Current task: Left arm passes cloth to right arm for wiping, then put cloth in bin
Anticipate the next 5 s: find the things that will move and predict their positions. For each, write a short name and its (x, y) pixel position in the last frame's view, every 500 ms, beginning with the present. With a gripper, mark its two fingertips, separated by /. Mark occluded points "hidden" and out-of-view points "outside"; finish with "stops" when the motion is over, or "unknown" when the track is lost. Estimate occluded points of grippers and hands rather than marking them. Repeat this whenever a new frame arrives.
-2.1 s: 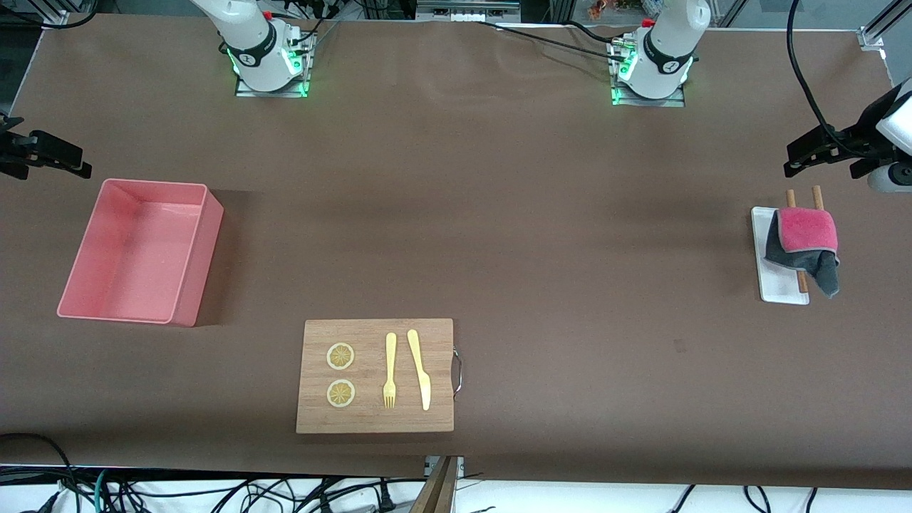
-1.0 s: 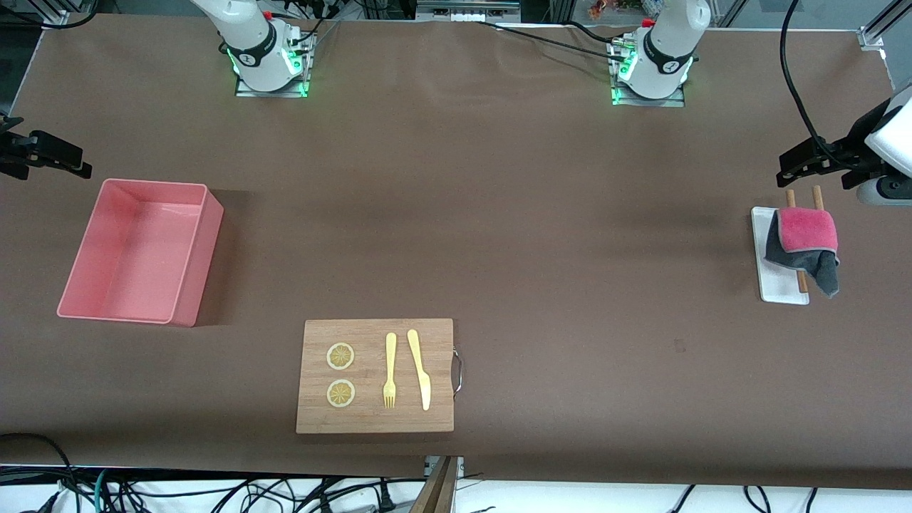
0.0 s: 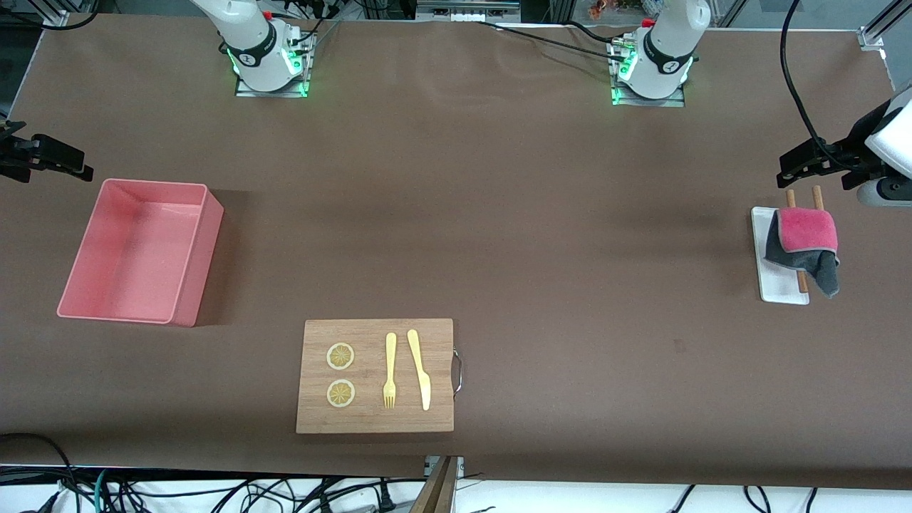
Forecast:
robot's left gripper: (781, 182)/(842, 182) (781, 182)/(841, 182) (779, 182)/(840, 183) (784, 183)/(845, 184) (818, 202)/(882, 196) (826, 247)/(876, 242) (824, 255)/(867, 252) (826, 253)/(852, 252) (829, 249)/(840, 249) (834, 250)/(834, 250) (830, 248)/(831, 248)
robot's right gripper: (30, 177)/(88, 176) (30, 177)/(88, 177) (29, 178)/(88, 177) (30, 178)/(88, 178) (31, 182)/(88, 181) (46, 191)/(103, 189) (68, 202)/(123, 198) (108, 215)/(161, 211) (164, 228)/(214, 229) (211, 233)/(257, 238) (239, 237)/(284, 245)

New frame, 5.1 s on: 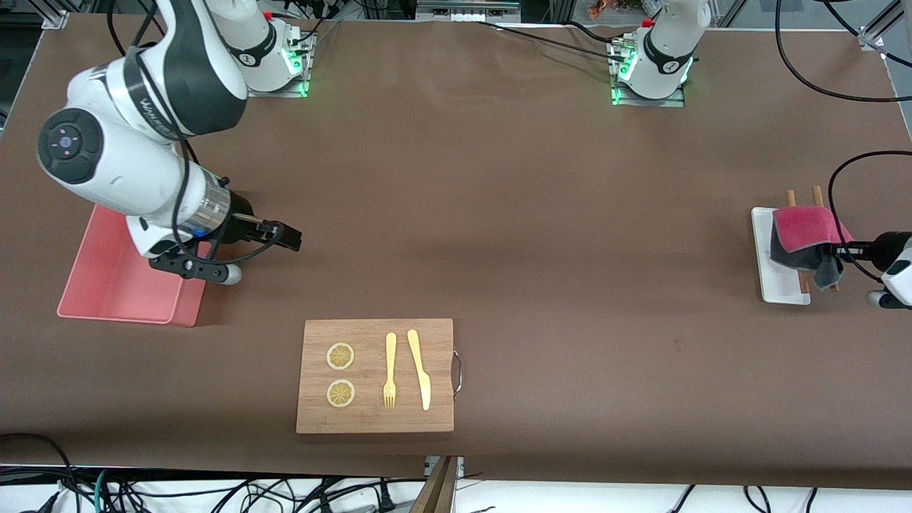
pink and grey cloth: (809, 242) (740, 231) (670, 220) (594, 210) (497, 208) (479, 210) (469, 221) (458, 240) (441, 248) stops
robot's left gripper: (830, 247)/(831, 247) (833, 229)/(834, 229) (754, 214)/(755, 214) (607, 197)/(607, 197) (507, 197)/(508, 197) (477, 200)/(477, 199) (480, 208)/(480, 207) (466, 237)/(467, 237) (445, 244)/(445, 243) stops
robot's right gripper: (250, 237)/(295, 246) (288, 242)/(329, 256) (315, 244)/(355, 260) (349, 236)/(387, 254) (362, 231)/(399, 249) (362, 226)/(396, 245) (349, 214)/(377, 237) (353, 190)/(377, 211) (371, 201)/(395, 225) (384, 233)/(406, 261) (404, 244)/(427, 271)

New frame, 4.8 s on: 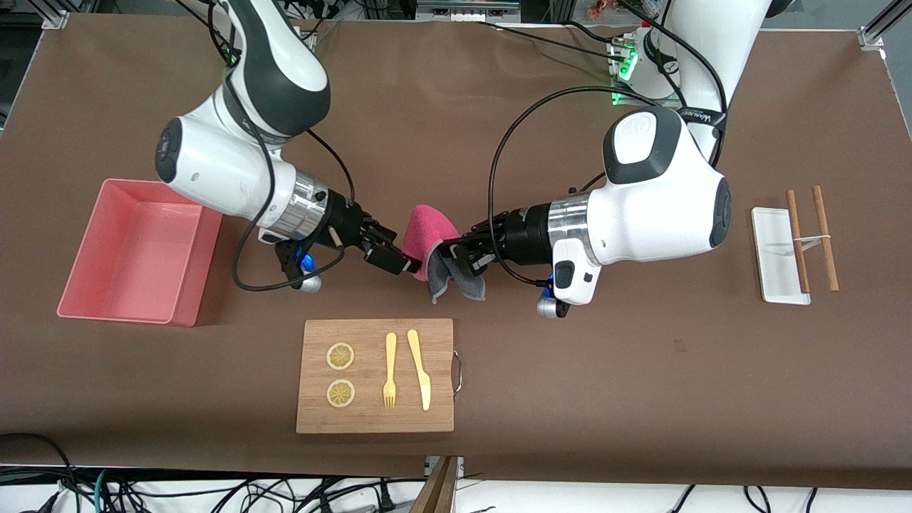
pink and grey cloth: (440, 252) (451, 252) (453, 250) (449, 249) (451, 248) (452, 249) (446, 245) (439, 238) (430, 234) (419, 238) (389, 245)
robot's left gripper: (440, 248)/(440, 248) (442, 251)/(443, 250) (442, 251)/(443, 250) (442, 251)/(443, 250) (443, 251)/(443, 250) (443, 252)/(443, 252) (444, 256)/(446, 253) (492, 299)/(509, 270) (557, 278)/(585, 251) (657, 187)/(700, 169) (738, 134)/(790, 119)
robot's right gripper: (394, 240)/(417, 267) (412, 246)/(436, 272) (425, 232)/(448, 261) (419, 215)/(438, 249) (425, 214)/(439, 242) (438, 223)/(441, 229) (440, 226)/(440, 227) (436, 219)/(437, 220) (409, 211)/(410, 212) (394, 223)/(395, 224) (348, 243)/(349, 244)

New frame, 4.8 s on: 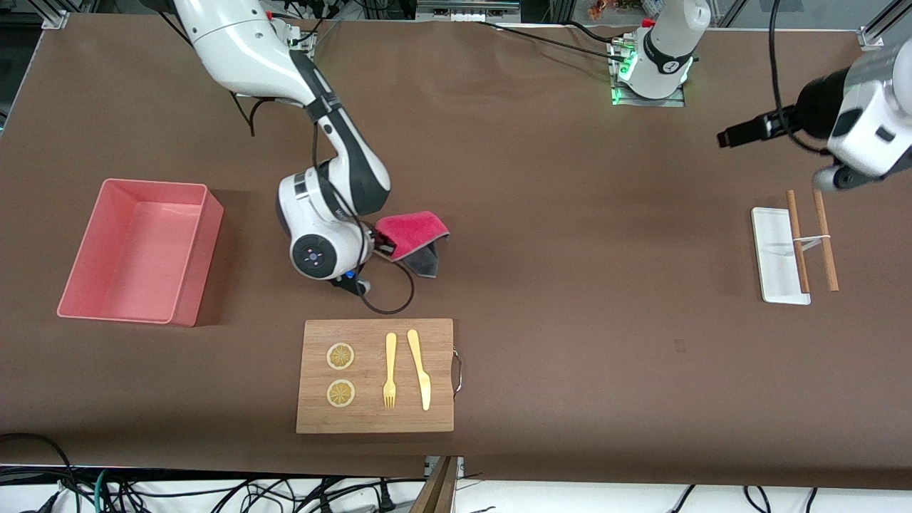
pink and grey cloth: (413, 241) (360, 251) (318, 253) (317, 256) (355, 253) (393, 249) (419, 245) (386, 246) (335, 253) (264, 248) (173, 230)
robot's left gripper: (719, 141)/(767, 125) (747, 166)/(801, 151) (755, 186)/(813, 177) (741, 183)/(800, 182) (742, 172)/(801, 173) (756, 175)/(817, 178) (764, 174)/(826, 177) (774, 175)/(836, 176) stops
robot's right gripper: (377, 233)/(377, 233) (315, 249)/(316, 250) (266, 256)/(267, 256) (280, 259)/(281, 259) (349, 253)/(350, 253) (415, 245)/(415, 245) (414, 243)/(414, 244) (338, 254)/(339, 254) (281, 263)/(282, 263) (236, 242)/(237, 242) (117, 203)/(119, 203)

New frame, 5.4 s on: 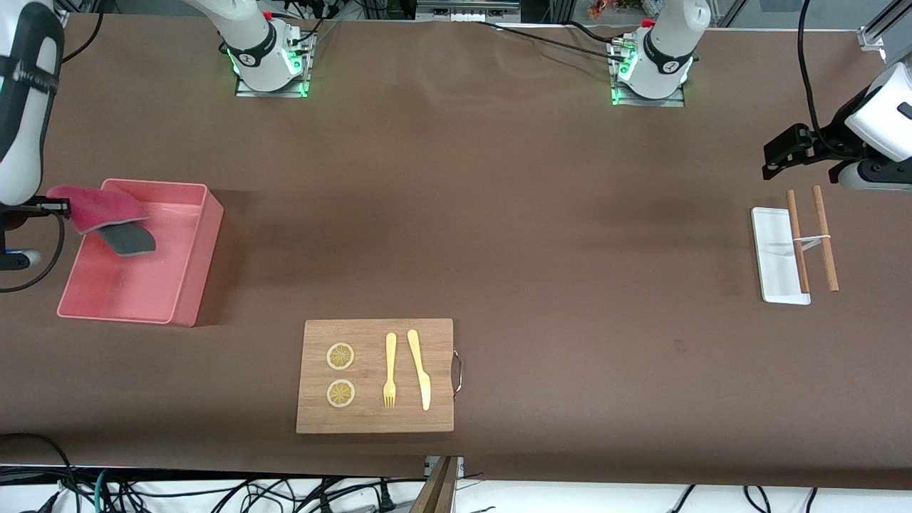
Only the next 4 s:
pink and grey cloth: (108, 218) (128, 240) (151, 246) (160, 245) stops
robot's right gripper: (65, 205)/(67, 205) (90, 229)/(91, 229) (105, 242)/(115, 242) (88, 246)/(128, 245) (77, 253)/(123, 252) (79, 243)/(128, 239) (76, 202)/(129, 196) (33, 167)/(92, 160) (43, 146)/(100, 147)

